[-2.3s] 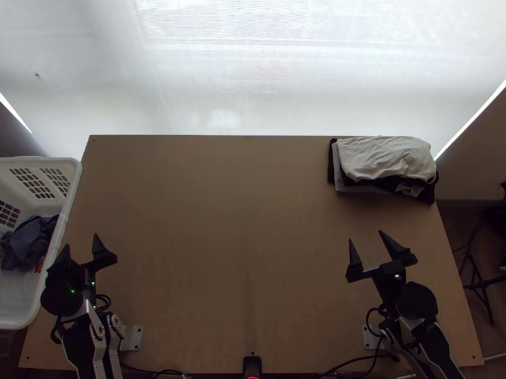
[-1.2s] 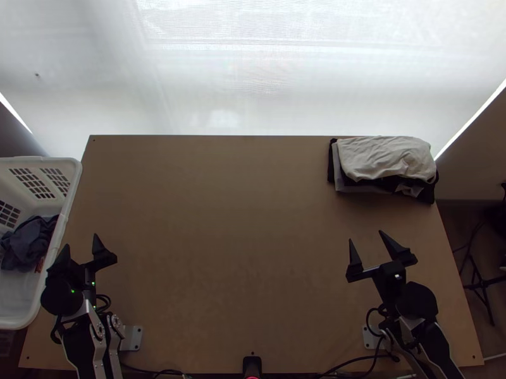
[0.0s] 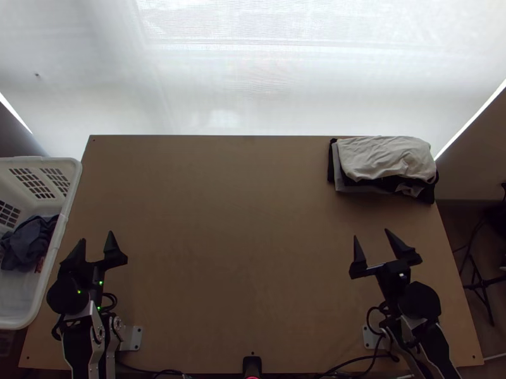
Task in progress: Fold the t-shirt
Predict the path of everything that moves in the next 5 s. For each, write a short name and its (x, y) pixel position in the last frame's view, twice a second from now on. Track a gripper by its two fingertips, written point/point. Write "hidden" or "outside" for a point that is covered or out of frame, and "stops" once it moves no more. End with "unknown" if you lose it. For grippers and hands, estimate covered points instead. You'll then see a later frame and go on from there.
blue t-shirt: (28, 242) (28, 242) (28, 242) (28, 241) (28, 241) (28, 240) (26, 238) (13, 223) (101, 220) (176, 220) (203, 232)
robot's left gripper: (88, 240)/(116, 233) (49, 213)/(82, 202) outside outside outside/(11, 232) (16, 248)/(35, 234) (16, 237)/(16, 237) outside (36, 163)/(36, 162) (179, 204)/(180, 204) (253, 237)/(253, 237)
robot's right gripper: (351, 237)/(383, 228) (387, 203)/(427, 201) (394, 173)/(438, 167) (388, 173)/(431, 163) (392, 175)/(434, 165) (394, 172)/(437, 163) (397, 168)/(440, 160) (396, 167)/(439, 161) (395, 173)/(437, 167) (402, 177)/(445, 173) (400, 190)/(441, 186)

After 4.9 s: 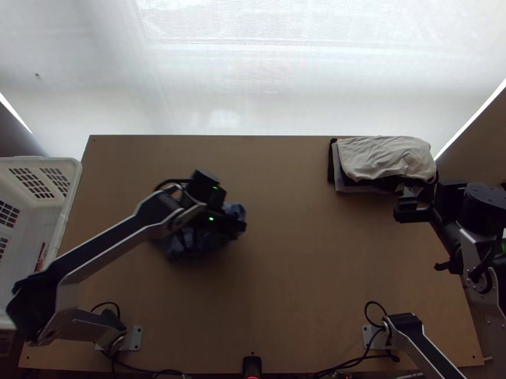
blue t-shirt: (199, 231) (218, 234) (226, 235) (226, 235) (226, 235) (226, 235) (226, 235) (229, 226) (239, 213) (252, 213) (258, 215)
robot's left gripper: (241, 231)/(241, 231) (272, 226)/(292, 234) (198, 174)/(221, 173) (159, 171)/(182, 166) (149, 173)/(171, 167) (144, 172)/(167, 166) (142, 170)/(164, 164) (140, 170)/(162, 164) (144, 174)/(166, 168) (147, 181)/(169, 176) (148, 187)/(171, 183)
robot's right gripper: (401, 188)/(443, 184) (386, 197)/(425, 190) (305, 226)/(327, 203) (242, 261)/(256, 237) (226, 259)/(240, 241) (227, 248)/(242, 231) (234, 244)/(241, 237) (235, 210)/(235, 210) (284, 164)/(285, 164) (315, 176)/(316, 176) (331, 181)/(358, 175)

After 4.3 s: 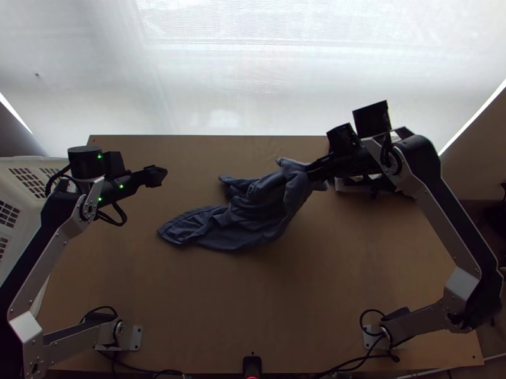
blue t-shirt: (249, 212) (255, 214) (262, 216) (262, 216) (262, 216) (262, 216) (262, 215) (262, 215) (262, 215) (262, 214) (265, 210)
robot's left gripper: (147, 178)/(169, 172) (147, 185)/(170, 180) (155, 194)/(178, 192) (172, 216)/(195, 224) (171, 210)/(195, 218) (166, 210)/(191, 217) (157, 212)/(182, 218) stops
robot's right gripper: (304, 169)/(305, 169) (332, 182)/(340, 180) (324, 178)/(354, 169) (305, 181)/(332, 170) (268, 190)/(288, 182) (251, 200)/(270, 191) (256, 196)/(274, 186) (261, 191)/(279, 181) (266, 187)/(277, 182) (270, 186)/(271, 185) (286, 142)/(286, 142)

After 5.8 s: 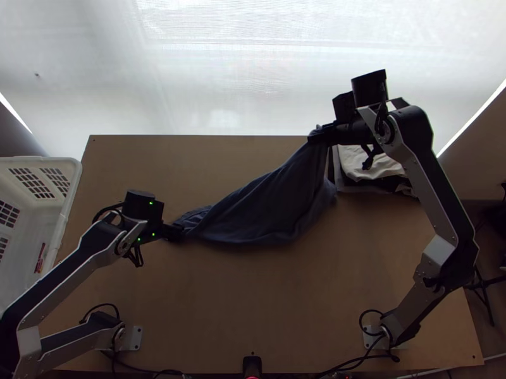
blue t-shirt: (270, 203) (270, 203) (270, 203) (270, 203) (271, 197) (272, 168) (273, 149) (273, 174) (260, 230) (249, 273) (243, 258)
robot's left gripper: (158, 223)/(183, 231) (147, 230)/(169, 245) (156, 237)/(174, 256) (164, 235)/(179, 255) (174, 233)/(174, 233) (153, 169)/(153, 169) (110, 139)/(110, 139) (39, 144)/(39, 144) (70, 221)/(70, 221) (119, 219)/(119, 219) (123, 192)/(123, 192)
robot's right gripper: (319, 135)/(319, 134) (320, 136)/(321, 136) (321, 137)/(321, 137) (321, 139)/(321, 138) (321, 139)/(322, 139) (341, 106)/(342, 106) (408, 75)/(409, 75) outside (464, 204)/(465, 204) (367, 199)/(368, 199) (337, 170)/(337, 170)

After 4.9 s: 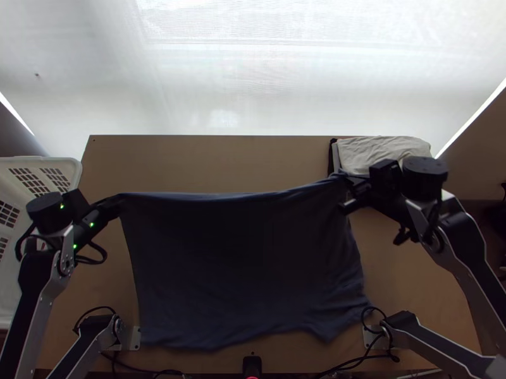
blue t-shirt: (245, 264) (234, 239) (224, 223) stops
robot's left gripper: (123, 197)/(123, 197) (121, 175)/(121, 175) (112, 164)/(112, 164) (105, 163)/(120, 154) (91, 171)/(116, 161) (94, 196)/(121, 188) (90, 201)/(118, 192) (87, 201)/(116, 193) (88, 222)/(116, 213) (110, 266)/(136, 260) (100, 276)/(129, 278)
robot's right gripper: (342, 178)/(343, 177) (318, 145)/(318, 145) (309, 136)/(309, 136) (302, 137)/(319, 130) (319, 179)/(346, 172) (320, 237)/(342, 235) (316, 247)/(336, 247) (311, 246)/(329, 244) (320, 236)/(321, 236) stops

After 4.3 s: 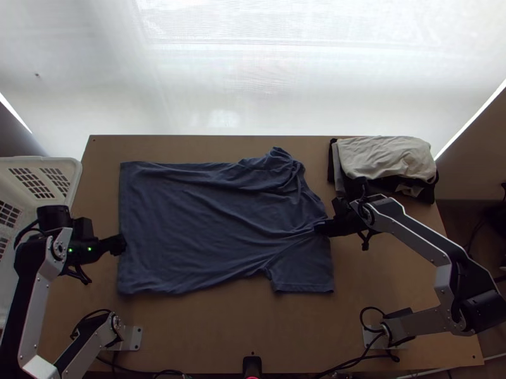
blue t-shirt: (221, 222) (221, 222) (221, 222) (221, 222) (221, 220) (222, 210) (224, 194) (241, 222) (263, 259) (262, 297) (266, 330)
robot's left gripper: (104, 254)/(130, 247) (109, 276)/(137, 273) (98, 284)/(126, 289) (110, 286)/(132, 289) (125, 287)/(129, 288) (117, 255)/(117, 255) (106, 223)/(106, 223) (101, 231)/(101, 231) (63, 243)/(63, 243) (26, 269)/(26, 269) (4, 282)/(4, 282)
robot's right gripper: (322, 232)/(322, 232) (322, 232)/(322, 232) (322, 232)/(322, 232) (321, 232)/(321, 232) (322, 231)/(322, 231) (331, 212)/(331, 212) (339, 192)/(339, 192) (363, 212)/(363, 212) (453, 231)/(453, 231) outside outside

